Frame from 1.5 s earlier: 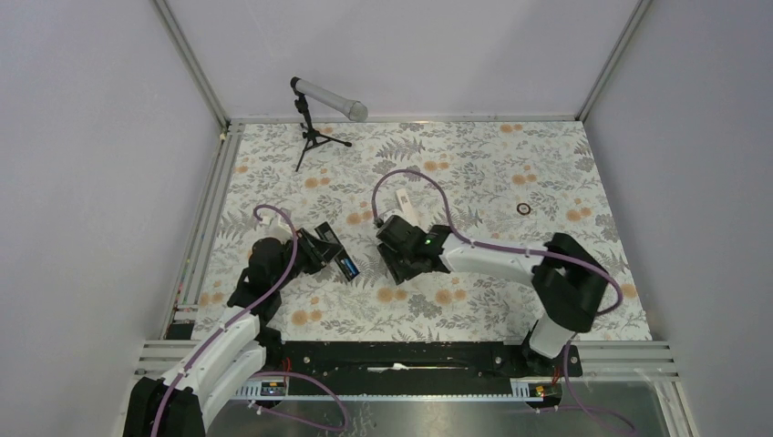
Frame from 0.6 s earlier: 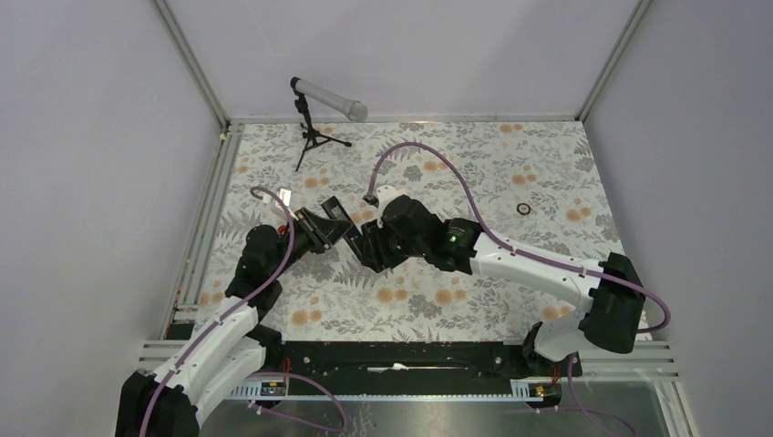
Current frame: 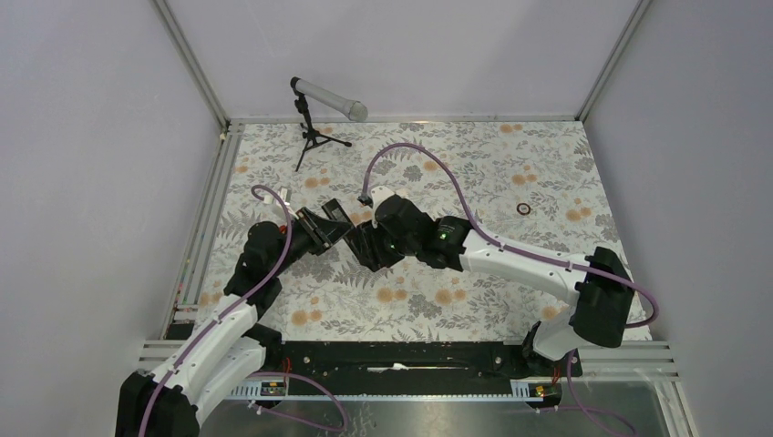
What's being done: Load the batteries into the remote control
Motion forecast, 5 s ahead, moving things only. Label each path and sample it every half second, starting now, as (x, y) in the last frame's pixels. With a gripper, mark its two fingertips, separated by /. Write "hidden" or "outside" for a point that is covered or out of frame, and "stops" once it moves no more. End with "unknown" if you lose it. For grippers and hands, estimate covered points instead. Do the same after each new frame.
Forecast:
black battery cover: hidden hidden hidden hidden hidden hidden hidden (382, 266) (430, 274) (453, 278) (453, 278)
blue battery: hidden hidden hidden hidden hidden hidden hidden hidden (367, 256) (360, 254) (351, 249)
robot's left gripper: (350, 225)/(352, 224) (350, 227)/(352, 225) (350, 228)/(352, 226) (351, 230)/(352, 228) (353, 231)/(355, 228) (354, 232)/(356, 230) (354, 232)/(355, 229) (354, 233)/(356, 230) (356, 236)/(357, 233) (341, 242)/(344, 240) (336, 235)/(338, 233)
robot's right gripper: (362, 261)/(374, 253) (359, 260)/(371, 252) (358, 260)/(370, 252) (358, 262)/(371, 254) (357, 264)/(370, 256) (358, 265)/(372, 257) (357, 264)/(373, 255) (352, 263)/(375, 252) (349, 260)/(375, 248) (431, 251)/(458, 251) (448, 252)/(456, 258)

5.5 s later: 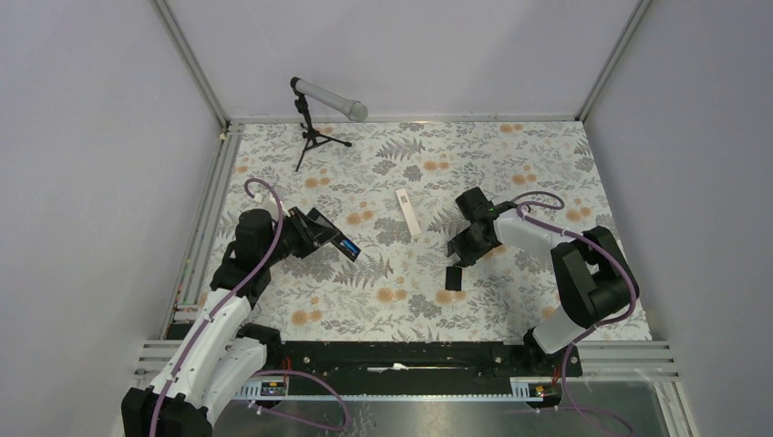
black remote control: (335, 234) (335, 232) (335, 231) (333, 228) (332, 226) (351, 210) (370, 173) stops
black battery cover: (453, 278) (453, 278) (453, 278) (456, 276) (455, 259) (430, 197) (406, 164) (391, 161) (386, 166) stops
blue battery: (349, 247) (349, 245) (349, 244) (348, 242) (348, 238) (368, 219) (389, 185) stops
robot's left gripper: (334, 233)/(336, 231) (333, 230)/(336, 229) (334, 230)/(336, 228) (333, 227)/(336, 225) (333, 224)/(335, 223) (350, 207)/(351, 204) (374, 164)/(375, 162) (374, 169)/(374, 166) stops
robot's right gripper: (450, 256)/(456, 263) (450, 251)/(456, 259) (449, 263)/(457, 274) (452, 265)/(455, 268) (449, 251)/(449, 251) (427, 190)/(427, 190) (406, 153)/(406, 153) (388, 160)/(388, 160) (383, 166)/(383, 166) stops

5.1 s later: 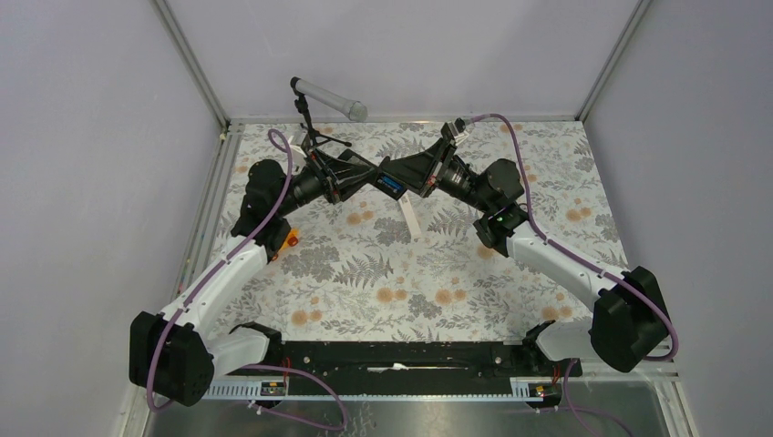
black battery cover: (385, 165) (385, 165) (388, 168) (391, 171) (390, 172) (387, 175) (388, 176) (390, 177) (391, 178) (390, 182) (390, 184)
robot's right gripper: (382, 165)/(382, 165) (383, 165)/(383, 165) (384, 167)/(384, 167) (389, 170)/(389, 170) (389, 170)/(389, 170) (389, 172)/(389, 173) (391, 181)/(391, 183) (401, 178)/(400, 182) (403, 179)/(403, 186) (409, 174)/(411, 193) (385, 172)/(391, 190)

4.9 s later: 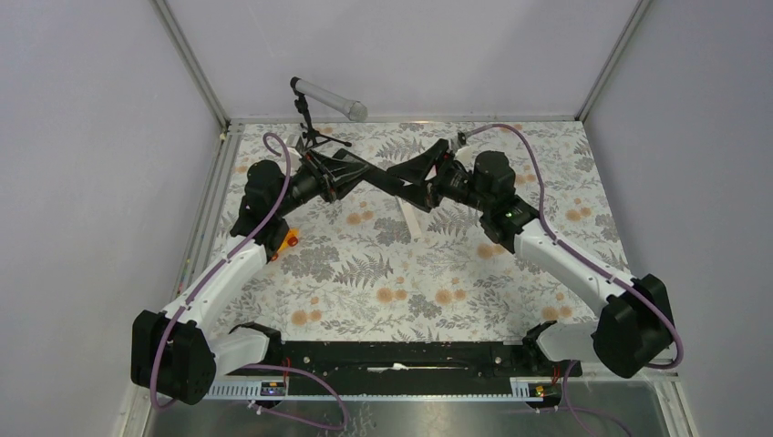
black remote control: (368, 173) (368, 170) (368, 169) (368, 165) (358, 172) (359, 183) (359, 189) (359, 192) (397, 180) (438, 201) (465, 217)
black battery cover: (390, 185) (389, 182) (390, 182) hidden (377, 186) (376, 203) (373, 213) (370, 217) (400, 203) hidden hidden
robot's left gripper: (368, 169)/(367, 165) (368, 168)/(368, 164) (370, 167)/(369, 163) (370, 164)/(369, 160) (359, 170)/(359, 166) (364, 179)/(364, 177) (364, 186)/(364, 186) (364, 189)/(364, 189) (343, 199)/(358, 198) (309, 206)/(335, 202) (302, 213)/(330, 208)
robot's right gripper: (387, 170)/(393, 189) (384, 176)/(387, 186) (375, 174)/(377, 182) (369, 168)/(370, 171) (375, 173)/(381, 186) (386, 195)/(391, 194) (375, 215)/(376, 212) (359, 213)/(359, 213) (390, 199)/(392, 199) (468, 236)/(472, 236) (471, 231)/(478, 230)

